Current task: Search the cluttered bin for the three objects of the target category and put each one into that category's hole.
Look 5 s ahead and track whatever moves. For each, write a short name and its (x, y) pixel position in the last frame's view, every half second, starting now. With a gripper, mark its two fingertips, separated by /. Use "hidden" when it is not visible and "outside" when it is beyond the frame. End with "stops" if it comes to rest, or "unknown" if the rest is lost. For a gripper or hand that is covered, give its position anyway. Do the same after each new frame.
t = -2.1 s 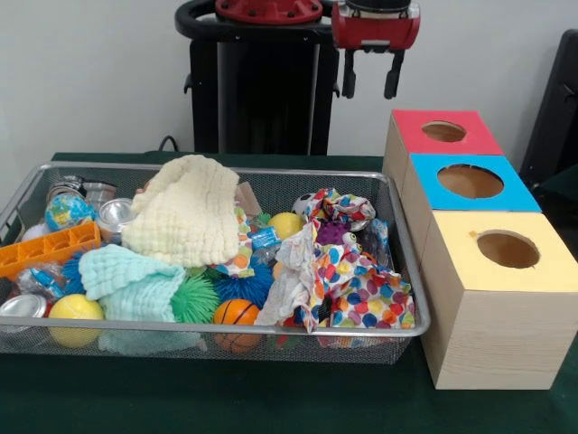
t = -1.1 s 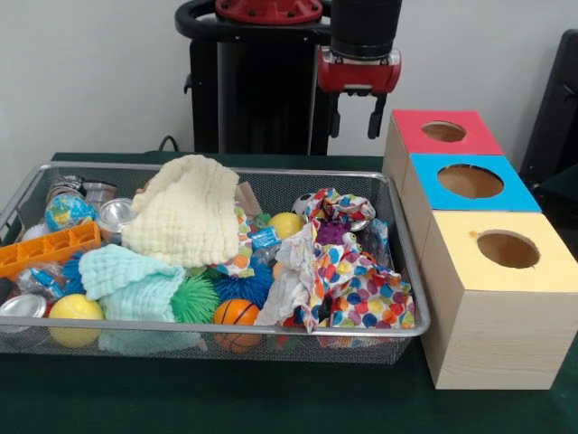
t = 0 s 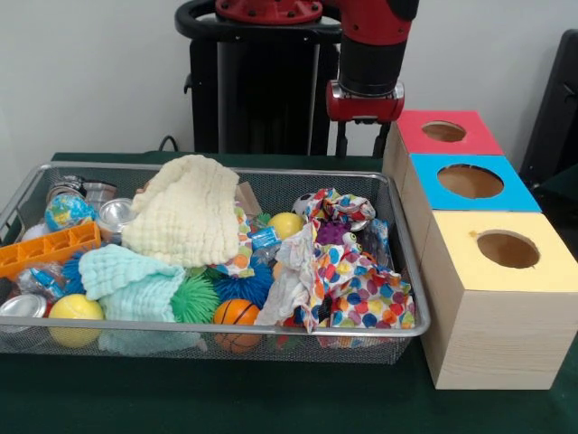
gripper: (368, 154)/(341, 154) (369, 169)/(342, 170) (373, 191)/(345, 192) (369, 205)/(341, 206) (363, 218)/(336, 218) (364, 217)/(337, 217) (368, 213)/(340, 212) stops

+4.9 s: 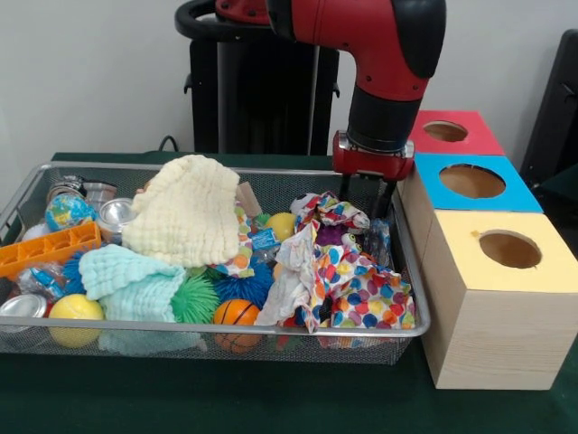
crushed clear plastic bottle with blue label: (377, 246) (377, 245) (377, 245) (377, 245) (377, 247) (377, 251) (376, 254) (376, 260) (375, 267) stops
crumpled polka-dot paper: (331, 212) (327, 212) (325, 213) (324, 215) (324, 221) (322, 226) (320, 228) (317, 220) (316, 226) stops
gripper: (370, 214)/(342, 211) (375, 210)/(346, 207) (376, 210)/(346, 207) (376, 214)/(347, 211) (377, 218)/(348, 215) (378, 227)/(348, 224) (378, 232)/(348, 229) (379, 246)/(348, 242) (379, 268)/(348, 264) (381, 275)/(349, 271) (381, 276)/(349, 272)

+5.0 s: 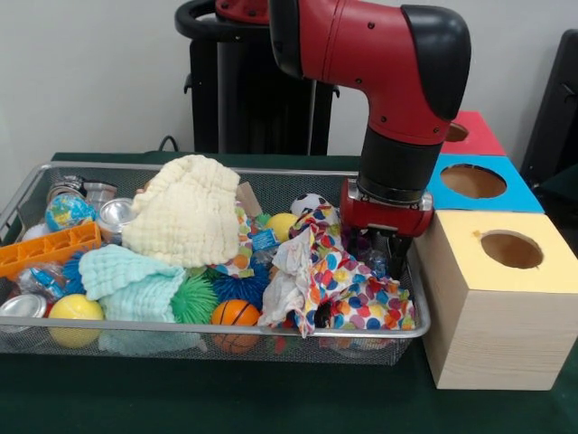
crushed clear plastic bottle with blue label: (375, 269) (375, 269) (376, 267) (376, 268) (385, 250) (425, 184) (458, 148) (473, 127) (468, 129) (466, 133) (476, 139)
gripper: (381, 276)/(349, 272) (381, 277)/(353, 274) (366, 284)/(366, 284) (367, 286)/(366, 286) (379, 266)/(378, 266) (430, 201)/(429, 201) (464, 153)/(463, 153) (480, 129)/(479, 129) (469, 139)/(469, 139) (460, 150)/(460, 150) (478, 154)/(477, 154)

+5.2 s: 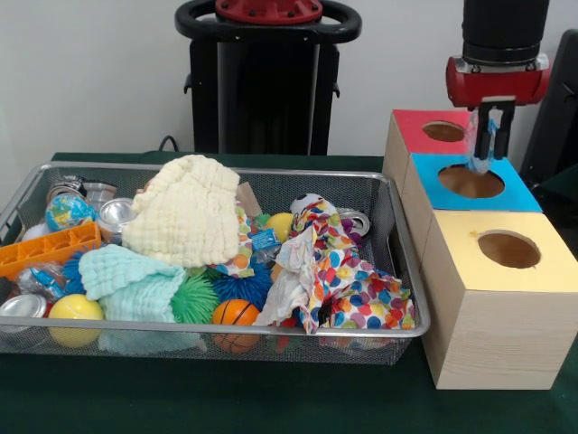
crushed clear plastic bottle with blue label: (482, 142) (476, 156) (470, 167) (474, 166) (476, 166) (477, 167) (474, 174) (474, 174) (474, 174) hidden hidden
gripper: (483, 156)/(483, 156) (475, 171)/(474, 171) (465, 183)/(464, 183) (472, 183)/(471, 183) (480, 182)/(480, 182) (481, 181)/(481, 181) (499, 181)/(464, 182) (499, 181)/(463, 182) (488, 178)/(452, 179) (470, 177)/(435, 178) (494, 173)/(461, 175)

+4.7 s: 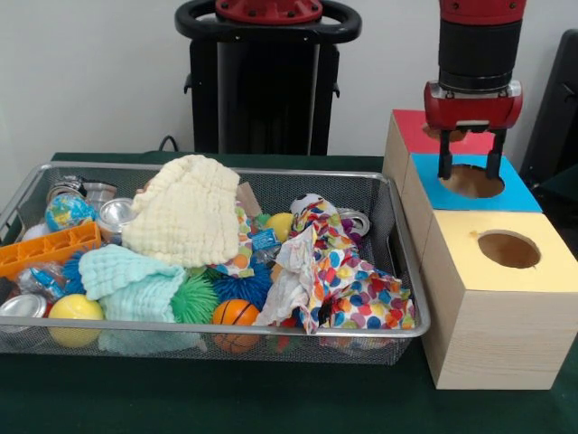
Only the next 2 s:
gripper: (477, 177)/(443, 177) (502, 171)/(469, 173) (498, 172)/(466, 173) (480, 171)/(480, 171) (482, 163)/(482, 163)

